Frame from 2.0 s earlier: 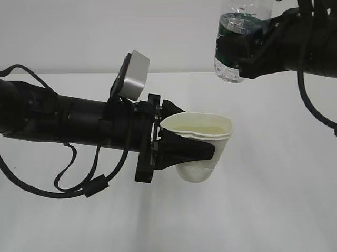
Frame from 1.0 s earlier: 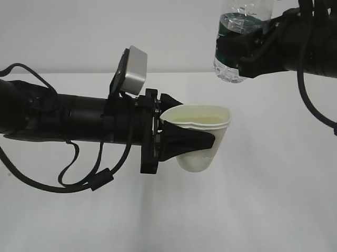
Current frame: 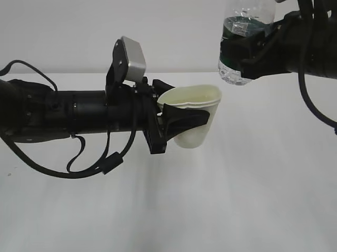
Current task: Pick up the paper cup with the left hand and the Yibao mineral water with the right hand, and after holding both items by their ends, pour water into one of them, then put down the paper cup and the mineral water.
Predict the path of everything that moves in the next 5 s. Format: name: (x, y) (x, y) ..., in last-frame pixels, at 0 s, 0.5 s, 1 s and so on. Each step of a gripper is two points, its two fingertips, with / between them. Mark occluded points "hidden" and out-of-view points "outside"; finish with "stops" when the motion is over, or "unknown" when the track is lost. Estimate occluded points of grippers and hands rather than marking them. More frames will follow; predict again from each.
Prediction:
white paper cup: (191, 115) (172, 104) (148, 88) (136, 80) (125, 76) (115, 76) (104, 74) (86, 70) (78, 72) (78, 80) (78, 85)
robot's left gripper: (200, 102)/(208, 116) (178, 91)/(187, 102) (153, 76)/(162, 85) (140, 69)/(151, 77) (127, 68)/(139, 74) (118, 66)/(131, 71) (103, 63)/(116, 67) (87, 61)/(100, 64) (79, 61)/(92, 65) (80, 72)/(93, 75) (81, 74)/(94, 78)

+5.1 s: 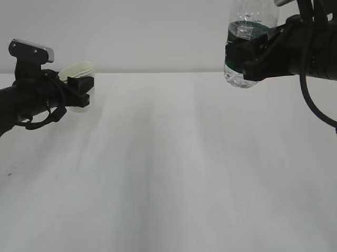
white paper cup: (78, 86) (81, 92) (84, 98) (80, 102) (70, 110) (73, 123) (73, 123) (74, 123) stops
robot's left gripper: (81, 77)/(94, 81) (84, 85)/(96, 88) (87, 92)/(99, 95) (80, 95)/(92, 99) (71, 102)/(84, 105) (74, 115)/(87, 118) (74, 115)/(86, 118) (73, 115)/(91, 120) (73, 115)/(93, 121) (69, 118)/(89, 124) (67, 124)/(87, 130)

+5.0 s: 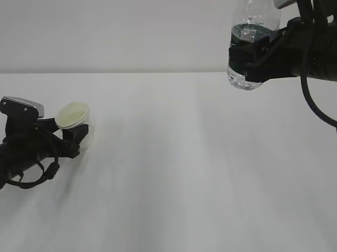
clear water bottle with green label: (253, 41) (252, 41) (251, 41) (251, 41) (251, 41) (252, 41) (257, 43) (266, 47) (280, 49) (300, 50) (309, 62)
robot's left gripper: (67, 123)/(87, 129) (62, 127)/(83, 133) (54, 132)/(76, 138) (48, 129)/(70, 135) (36, 121)/(60, 125) (24, 110)/(48, 113) (16, 106)/(40, 109) (11, 98)/(36, 100) stops
robot's right gripper: (234, 55)/(254, 44) (233, 55)/(254, 44) (232, 53)/(252, 43) (232, 53)/(252, 43) (232, 53)/(252, 43) (232, 53)/(252, 43) (238, 57)/(259, 47) (248, 64)/(269, 55) (266, 64)/(289, 56) (279, 61)/(301, 55) (279, 81)/(300, 76)

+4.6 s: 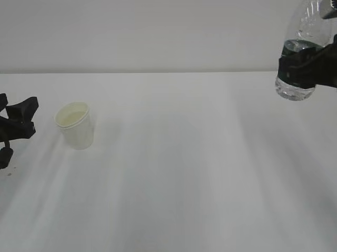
clear water bottle with green label: (304, 50) (310, 65) (316, 79) (323, 85) (324, 87) (322, 88) (318, 91) (314, 94) (311, 99) (306, 105) (298, 114)
robot's right gripper: (284, 67)/(306, 61) (279, 84)/(301, 79) (294, 95)/(317, 92) (308, 94)/(333, 90) (312, 95)/(336, 91) (308, 99)/(331, 95) (300, 103)/(323, 99) (296, 107)/(318, 104) (293, 112)/(315, 109) (286, 121)/(307, 118) (281, 127)/(301, 124)

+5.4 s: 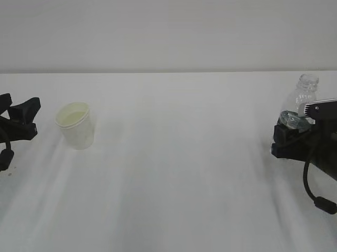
clear water bottle with green label: (295, 119) (292, 123) (289, 126) (287, 126) (285, 127) stops
robot's left gripper: (15, 98)/(38, 101) (15, 98)/(37, 101) (15, 98)/(37, 101) (14, 98)/(37, 101) (14, 98)/(37, 101) (14, 98)/(36, 101) (14, 98)/(36, 101) (14, 98)/(36, 101) (14, 98)/(36, 101) (7, 86)/(30, 90) outside/(19, 81)
robot's right gripper: (278, 133)/(298, 130) (277, 136)/(296, 133) (274, 136)/(293, 133) (270, 139)/(289, 136) (269, 139)/(289, 135) (264, 139)/(290, 136) (269, 135)/(296, 131) (276, 139)/(304, 135) (281, 135)/(310, 130) (285, 131)/(315, 127) (293, 115)/(325, 110)

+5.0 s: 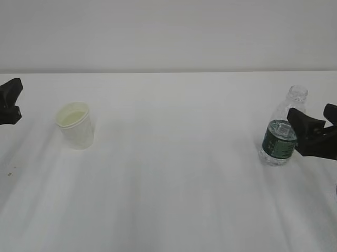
robot's left gripper: outside/(19, 81) outside/(5, 70) outside outside outside outside outside outside outside outside outside
robot's right gripper: (293, 115)/(325, 110) (301, 106)/(335, 101) (309, 95)/outside (313, 90)/outside (323, 84)/outside outside outside outside outside outside outside

